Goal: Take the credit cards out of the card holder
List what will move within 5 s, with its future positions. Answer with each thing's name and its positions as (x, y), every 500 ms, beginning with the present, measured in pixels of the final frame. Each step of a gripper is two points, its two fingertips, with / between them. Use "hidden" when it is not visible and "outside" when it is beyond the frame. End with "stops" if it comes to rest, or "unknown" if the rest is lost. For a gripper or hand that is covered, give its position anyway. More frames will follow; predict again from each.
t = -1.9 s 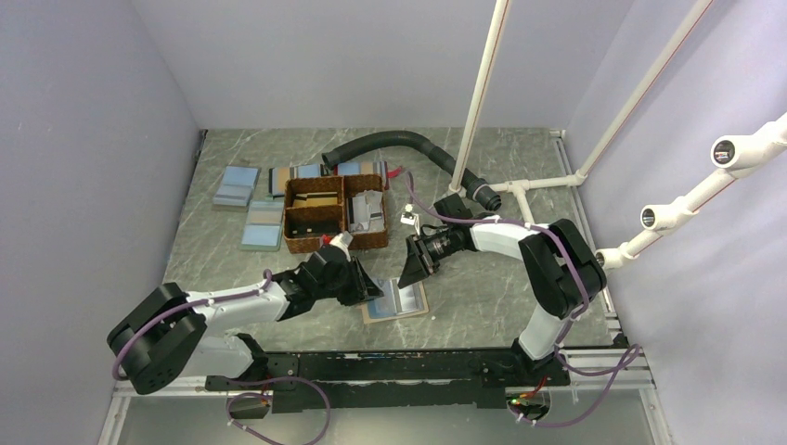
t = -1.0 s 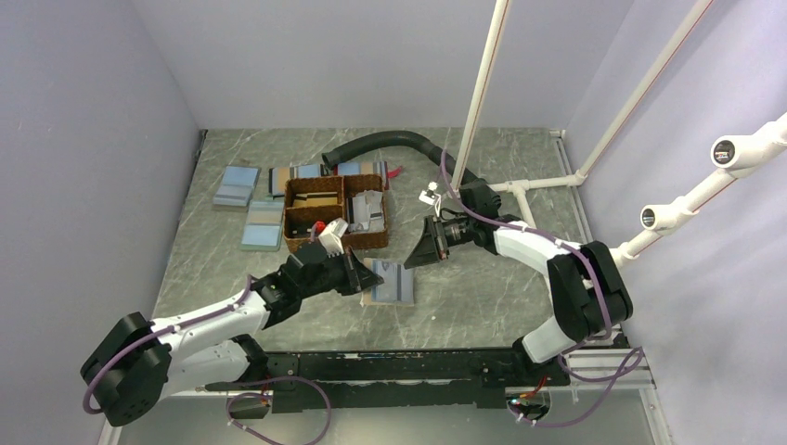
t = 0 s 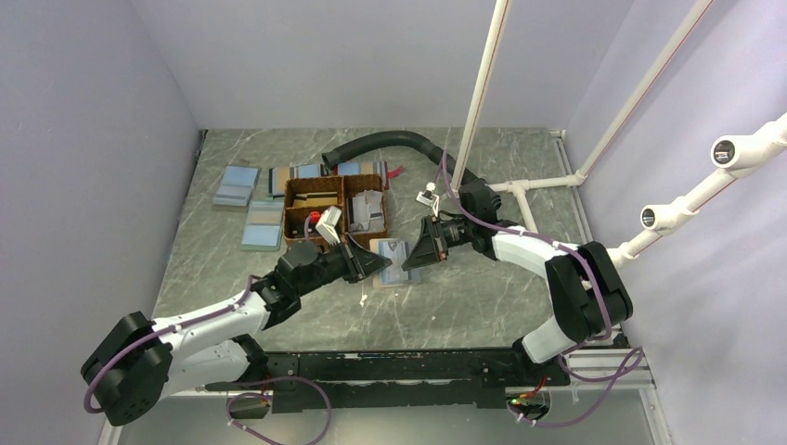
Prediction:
tan card holder with blue sleeves: (395, 263) (395, 269) (395, 282) (394, 296) (396, 297) (394, 297) (392, 299) (391, 302) (392, 302) (398, 301) (401, 301)
pale patterned credit card: (393, 258) (393, 264) (391, 278) (388, 292) (389, 294) stops
left gripper: (392, 261)/(389, 264) (390, 267)/(386, 270) (383, 283)/(379, 286) (378, 293)/(374, 297) (378, 296)/(374, 298) (382, 293)/(377, 297) (381, 295)/(376, 298) (378, 298)/(374, 301) (375, 302)/(372, 306) (382, 303)/(378, 306) (387, 304)/(382, 307)
right gripper: (402, 268)/(407, 268) (401, 272)/(406, 272) (399, 285)/(404, 285) (395, 297)/(400, 296) stops

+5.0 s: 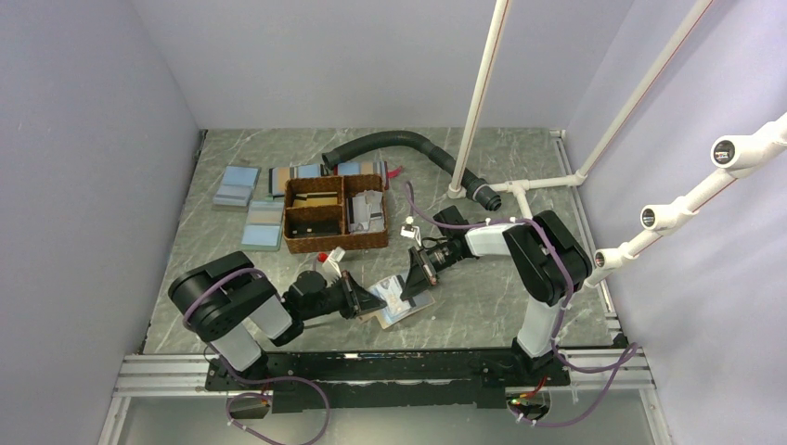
tan card holder with blue sleeves: (401, 301) (400, 301) (396, 299) (390, 299) stops
pale patterned credit card: (393, 295) (395, 295) (402, 290) (406, 281) (407, 267) (398, 228) (382, 203) (370, 209) stops
left gripper: (387, 304)/(382, 307) (384, 306)/(380, 310) (381, 305)/(378, 309) (362, 290)/(349, 301) (348, 279)/(328, 295) (353, 278)/(332, 294) (342, 273)/(322, 291) (340, 276)/(320, 294) (355, 280)/(335, 296) (375, 281)/(359, 295) (380, 285)/(366, 295)
right gripper: (401, 299)/(406, 297) (402, 299)/(407, 297) (409, 294)/(413, 293) (414, 286)/(418, 286) (417, 272)/(420, 273) (407, 232)/(411, 233) (389, 203)/(394, 205) (378, 197)/(390, 196) (395, 232)/(411, 231) (406, 290)/(420, 287) (400, 286)/(410, 283)

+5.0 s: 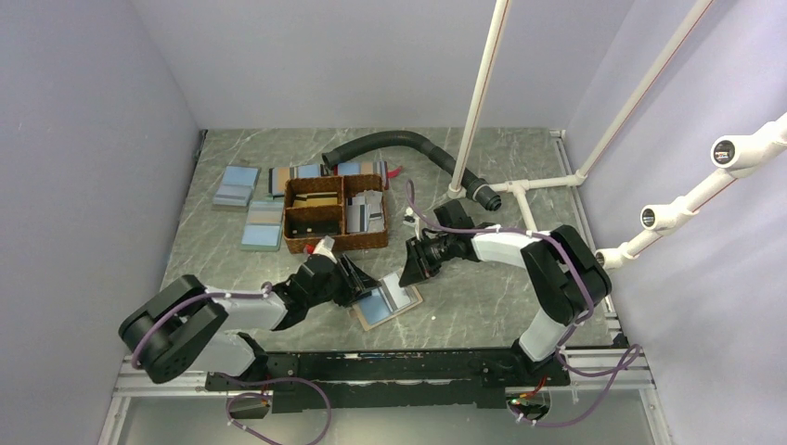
tan card holder with blue sleeves: (386, 300) (386, 301) (384, 304) (380, 306) (378, 305) (380, 306) (381, 306) (381, 306) (381, 306) (371, 308) (365, 309)
grey credit card with black stripe: (395, 293) (394, 295) (390, 296) (386, 299) (385, 299) (387, 300) (387, 300) (386, 300) (384, 299) (373, 302) (362, 305)
left gripper: (380, 285)/(366, 295) (387, 283)/(374, 294) (385, 285)/(373, 295) (381, 285)/(369, 299) (379, 267)/(367, 282) (386, 289)/(371, 302) (387, 294)/(375, 305) (385, 295)/(374, 305) (378, 301)/(373, 305) (364, 303)/(360, 307) (353, 305)/(349, 308)
right gripper: (400, 285)/(409, 283) (398, 285)/(405, 284) (395, 286)/(400, 285) (391, 288)/(396, 286) (392, 290)/(397, 289) (393, 291)/(398, 290) (393, 291)/(398, 290) (392, 290)/(397, 289) (392, 292)/(397, 290) stops

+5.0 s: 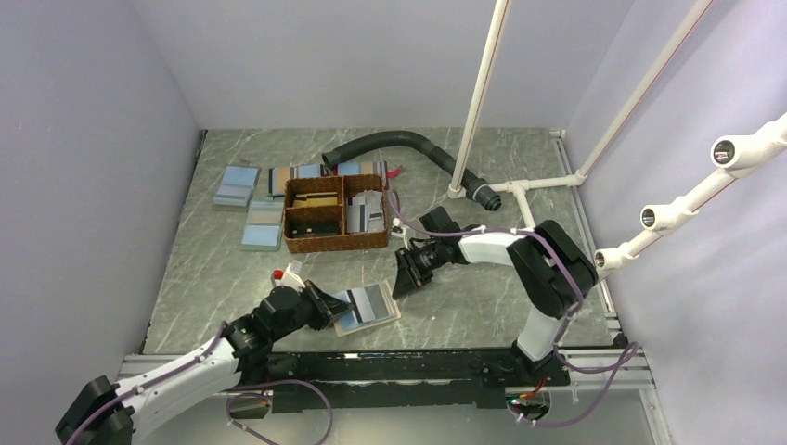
grey credit card with black stripe: (362, 305) (357, 304) (357, 300) (376, 287) (384, 278) (388, 269) (387, 227) (378, 210) (366, 213) stops
left gripper: (352, 305)/(348, 309) (348, 303)/(344, 307) (348, 299)/(345, 302) (368, 286)/(364, 290) (375, 280)/(368, 286) (369, 282)/(349, 295) (348, 287)/(329, 302) (345, 290)/(326, 305) (344, 290)/(325, 305) (354, 291)/(334, 307) (366, 294)/(345, 310)
right gripper: (392, 297)/(397, 296) (391, 299)/(404, 294) (390, 300)/(410, 292) (390, 297)/(410, 289) (389, 284)/(404, 278) (390, 271)/(395, 271) (390, 229)/(394, 229) (382, 209)/(389, 208) (375, 202)/(387, 199) (384, 232)/(399, 230) (393, 292)/(410, 286)

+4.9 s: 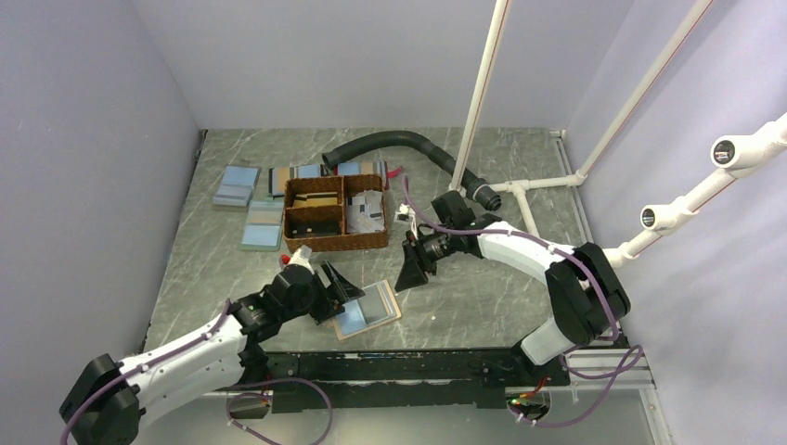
right gripper: (395, 291)/(412, 285) (383, 294)/(401, 288) (379, 296)/(395, 290) (375, 297)/(389, 291) (375, 297)/(388, 292) (373, 298)/(385, 293) (369, 299)/(379, 295) (365, 297)/(373, 295) (360, 296)/(370, 293) (364, 295)/(377, 290) (369, 294)/(384, 289)

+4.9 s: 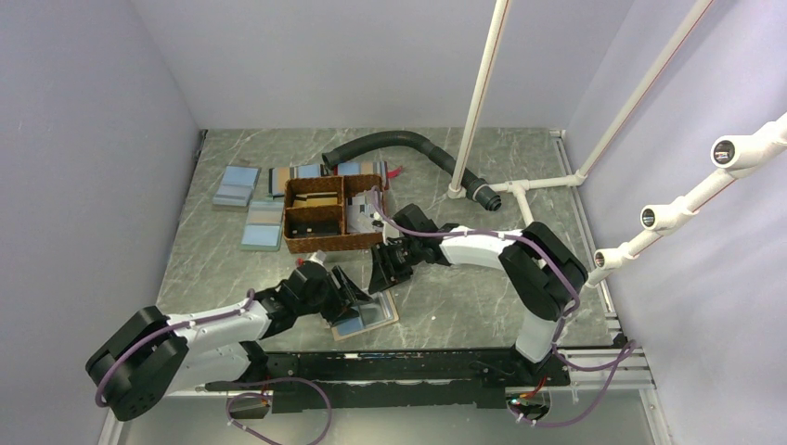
right gripper: (369, 294)/(384, 289) (370, 294)/(385, 288) (368, 290)/(381, 285) (364, 290)/(374, 286) (358, 291)/(367, 289) (357, 293)/(368, 289) (366, 296)/(380, 291) (369, 296)/(383, 290) (370, 294)/(383, 289) (366, 293)/(378, 288) (363, 294)/(373, 290)

